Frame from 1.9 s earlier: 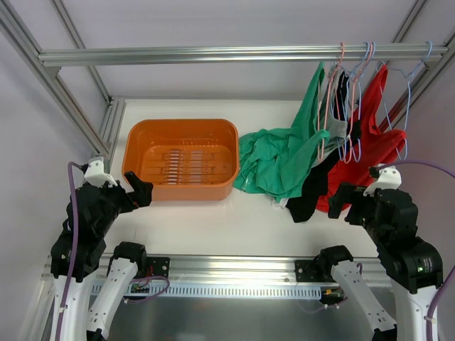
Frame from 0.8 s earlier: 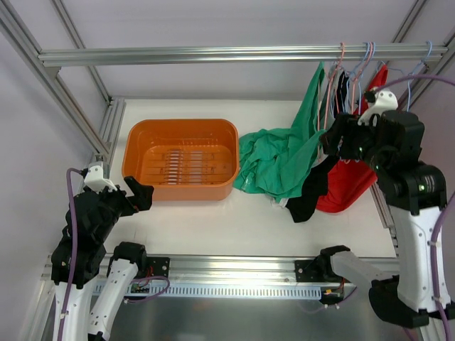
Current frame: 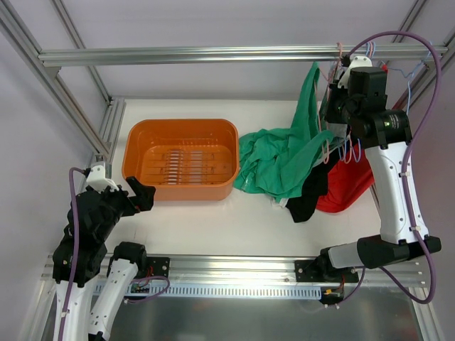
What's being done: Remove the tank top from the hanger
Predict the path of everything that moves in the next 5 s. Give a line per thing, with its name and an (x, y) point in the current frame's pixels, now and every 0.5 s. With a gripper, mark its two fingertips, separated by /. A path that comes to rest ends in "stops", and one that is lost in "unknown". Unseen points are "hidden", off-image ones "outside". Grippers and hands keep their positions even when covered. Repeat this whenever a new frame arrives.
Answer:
green tank top: (283, 151) (285, 149) (287, 151) (290, 168) (291, 183) (291, 186) (283, 185) (272, 199) (264, 213) (261, 215) (260, 216)
pink wire hanger: (326, 102) (331, 98) (335, 119) (339, 172) (346, 194) (343, 196) (329, 202) (342, 166) (313, 108) (312, 132) (318, 124)
robot's left gripper: (128, 190)/(154, 186) (128, 190)/(154, 186) (129, 186)/(154, 183) (202, 148)/(226, 155) (284, 125)/(306, 148) (306, 139)/(307, 140) (268, 114)/(269, 114) (223, 151)/(223, 151) (240, 226)/(240, 226) (220, 212)/(237, 227) (216, 208)/(234, 224)
robot's right gripper: (327, 109)/(327, 109) (331, 104)/(331, 104) (334, 119)/(335, 119) (344, 191)/(344, 191) (357, 219)/(357, 219) (352, 217)/(353, 217) (343, 226)/(343, 226) (353, 240)/(353, 239) (309, 142)/(309, 142) (335, 164)/(335, 164) (321, 128)/(321, 128)

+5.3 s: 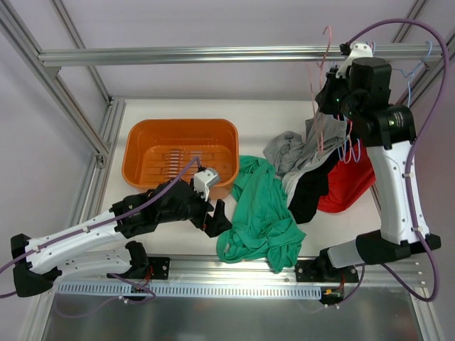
green tank top: (260, 216) (260, 216) (260, 216) (259, 218) (256, 221) (251, 193) (194, 119) (177, 147) (184, 155) (188, 159) (188, 159)
pink wire hanger: (320, 90) (317, 95) (314, 101) stops
robot's left gripper: (215, 209)/(232, 225) (215, 210)/(233, 226) (243, 198)/(264, 213) (254, 216)/(273, 232) (259, 236)/(259, 237) (243, 164)/(244, 164) (172, 76)/(174, 76) (172, 118)/(173, 118) (149, 129)/(180, 127) (151, 169)/(178, 172) (151, 170)/(178, 174)
robot's right gripper: (319, 98)/(319, 98) (309, 108)/(310, 108) (319, 133)/(350, 135) (335, 170)/(367, 165) (324, 179)/(354, 171) (325, 176)/(355, 168) (325, 173)/(356, 166) (316, 157)/(345, 151) (331, 116)/(360, 115) (337, 104)/(351, 104) (342, 106)/(343, 106)

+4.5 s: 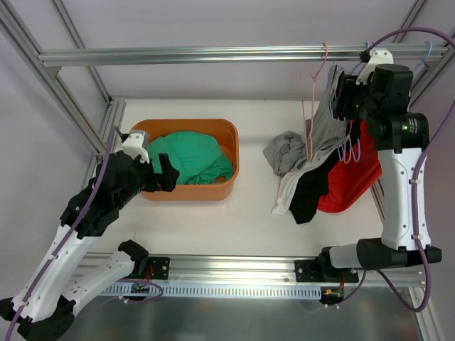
grey tank top: (311, 135) (309, 135) (306, 135) (303, 136) (307, 142) (315, 159) (323, 182) (307, 185) (302, 187) (284, 186) (270, 210)
blue wire hanger: (345, 102) (343, 101) (337, 101) (330, 101) (343, 109) (363, 140) (383, 175) (352, 176) (339, 177) (327, 183) (322, 119)
white tank top: (304, 170) (304, 170) (304, 170) (304, 170) (304, 170) (305, 168) (307, 163) stops
robot's left gripper: (151, 168)/(178, 171) (151, 170)/(178, 174) (151, 170)/(178, 174) (151, 172)/(178, 175) (154, 172)/(180, 177) (184, 156)/(205, 168) (288, 112)/(303, 140) (308, 117)/(319, 133) (306, 125)/(307, 125) (229, 106)/(230, 106) (249, 208)/(249, 209)
robot's right gripper: (337, 103)/(352, 104) (342, 106)/(343, 106) (334, 102)/(335, 102) (333, 103)/(333, 103) (341, 103)/(341, 103) (363, 160)/(364, 160) (385, 211)/(385, 210) (363, 198)/(364, 198) (358, 193)/(358, 193) (341, 218)/(341, 217) (333, 158)/(333, 158)

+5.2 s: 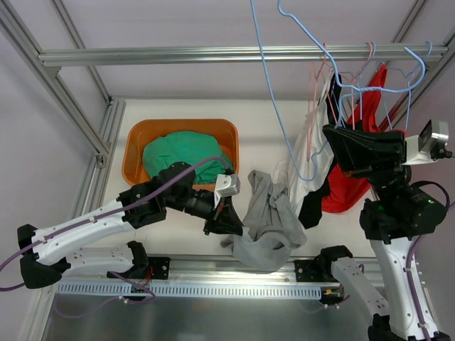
grey tank top: (266, 224) (259, 232) (257, 232) (257, 232) (257, 232) (257, 232) (257, 232) (256, 232) (243, 213) (226, 180) (202, 151)
blue wire hanger: (321, 80) (348, 127) (327, 138) (307, 117) (301, 101) (300, 102) (297, 101) (293, 101) stops
robot's left gripper: (246, 231)/(246, 232) (215, 208)/(230, 221) (201, 196)/(221, 212) (197, 199)/(217, 214) (198, 201)/(218, 217) (218, 207)/(239, 223) (259, 220)/(278, 238) (267, 238)/(269, 240) (252, 223)/(253, 223) (232, 154)/(233, 154) (192, 90)/(194, 90)
robot's right gripper: (328, 128)/(329, 127) (364, 173)/(364, 172) (333, 146)/(333, 146) (310, 121)/(310, 121) (302, 103)/(302, 103) (288, 111)/(313, 109) (324, 139)/(357, 133) (317, 161)/(347, 151) (315, 165)/(345, 154) (319, 162)/(349, 152) (321, 159)/(352, 151)

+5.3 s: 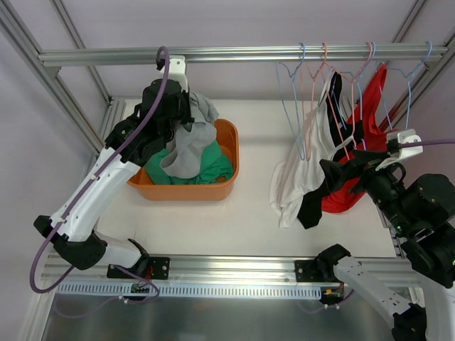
grey tank top: (188, 135) (187, 149) (188, 156) stops
white tank top: (304, 162) (304, 162) (304, 162) (304, 162) (301, 160) (298, 156) (302, 154) (311, 174) (311, 198) (302, 205) (302, 206)
pink wire hanger: (348, 103) (348, 103) (348, 103) (348, 103) (337, 102) (334, 99) (348, 112) (361, 156) (365, 184) (355, 191) (352, 190)
robot's left gripper: (187, 101)/(188, 101) (171, 127)/(198, 125) (158, 149)/(184, 150) (166, 176)/(190, 180) (164, 178)/(188, 183) (164, 178)/(188, 183) (166, 177)/(189, 182) (207, 144)/(227, 158) (306, 115)/(319, 146) (312, 125)/(318, 136) (309, 138)/(313, 146)
robot's right gripper: (322, 159)/(353, 150) (327, 151)/(360, 146) (342, 115)/(367, 113) (347, 111)/(362, 110) (345, 107)/(345, 107) (338, 103)/(338, 103) (354, 115)/(354, 115) (370, 183)/(370, 183) (368, 211)/(368, 211) (363, 204)/(363, 204) (362, 201)/(362, 201)

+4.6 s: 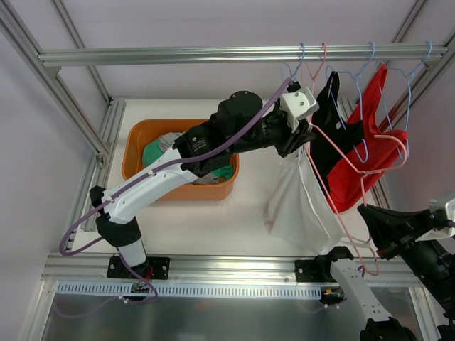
white tank top: (302, 205) (302, 206) (302, 208) (302, 209) (301, 208) (301, 207) (301, 206) (286, 190) (270, 205) (256, 226) (255, 226)
pink wire hanger: (355, 192) (352, 189) (348, 187) (347, 186) (346, 186) (346, 185) (344, 185) (333, 186) (334, 135) (343, 90) (328, 135)
robot's left gripper: (312, 129)/(316, 136) (306, 138)/(311, 148) (302, 130)/(309, 142) (303, 137)/(305, 142) (303, 140)/(304, 140) (299, 140)/(300, 141) (297, 136)/(297, 137) (245, 101)/(245, 101) (258, 172)/(258, 172) (244, 207)/(244, 208) (230, 193)/(247, 212)
robot's right gripper: (363, 204)/(363, 204) (362, 199)/(362, 199) (360, 196)/(360, 196) (361, 196)/(361, 196) (360, 196)/(360, 196) (360, 196)/(360, 196) (359, 196)/(359, 196) (349, 207)/(349, 207) (338, 148)/(338, 148) (351, 128)/(351, 128) (334, 152)/(334, 152)

